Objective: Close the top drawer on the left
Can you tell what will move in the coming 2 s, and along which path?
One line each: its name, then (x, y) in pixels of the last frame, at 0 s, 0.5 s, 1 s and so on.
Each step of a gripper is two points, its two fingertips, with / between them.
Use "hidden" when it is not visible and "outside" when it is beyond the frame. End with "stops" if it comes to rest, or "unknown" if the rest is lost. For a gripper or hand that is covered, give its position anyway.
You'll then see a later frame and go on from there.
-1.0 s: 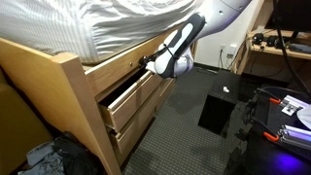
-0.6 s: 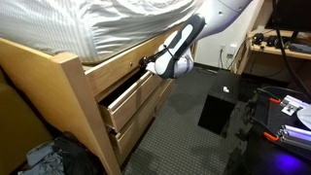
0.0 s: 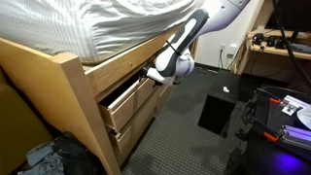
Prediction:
wooden drawer: (135, 92) (135, 92) (135, 92) (133, 91) (126, 89)
gripper: (152, 86)/(140, 81) (153, 89)/(141, 84) (154, 89)/(141, 85) (142, 100)/(130, 94) (139, 100)/(127, 94)

